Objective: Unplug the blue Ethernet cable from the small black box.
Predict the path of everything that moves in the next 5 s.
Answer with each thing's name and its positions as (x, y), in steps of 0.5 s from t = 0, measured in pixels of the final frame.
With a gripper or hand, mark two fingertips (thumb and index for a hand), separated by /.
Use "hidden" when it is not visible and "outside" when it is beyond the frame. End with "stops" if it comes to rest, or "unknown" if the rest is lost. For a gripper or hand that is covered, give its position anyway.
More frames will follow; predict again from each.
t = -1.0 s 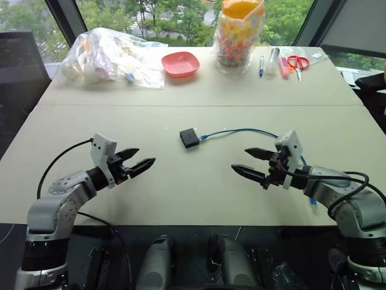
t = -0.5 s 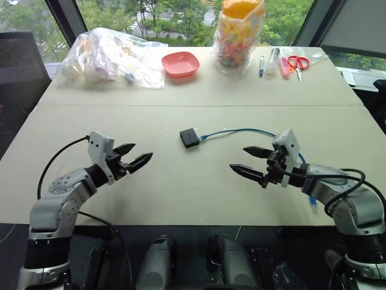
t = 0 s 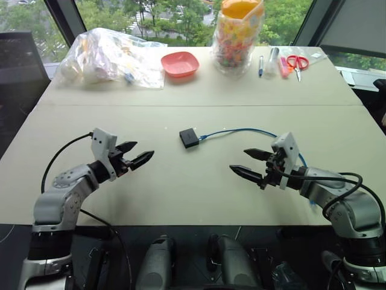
small black box: (189, 138) (184, 138) (182, 136) (184, 127) (181, 121) (175, 116) (180, 111) (183, 108) (184, 108) (144, 94) (185, 116)
blue Ethernet cable: (273, 144) (268, 142) (266, 141) (267, 138) (266, 134) (262, 136) (268, 134) (272, 132) (275, 129) (316, 121) (329, 125)
left gripper: (138, 142)/(154, 151) (134, 141)/(147, 156) (133, 139)/(146, 153) (149, 118)/(160, 126) (182, 115)/(185, 119) (182, 110)/(184, 112) (188, 103)/(190, 105) (192, 99)/(195, 101) (193, 99)/(195, 101) (150, 85)/(153, 87) (193, 111)/(196, 114)
right gripper: (243, 151)/(229, 166) (217, 130)/(207, 149) (190, 133)/(188, 146) (192, 130)/(191, 133) (190, 125)/(190, 127) (213, 125)/(203, 137) (204, 115)/(199, 121) (195, 109)/(194, 111) (198, 107)/(197, 109) (250, 93)/(248, 94) (263, 103)/(258, 105)
human hand: outside (366, 115)/(369, 119) (358, 109)/(362, 117) (360, 111)/(363, 119) (358, 109)/(362, 117) (359, 108)/(363, 117) stops

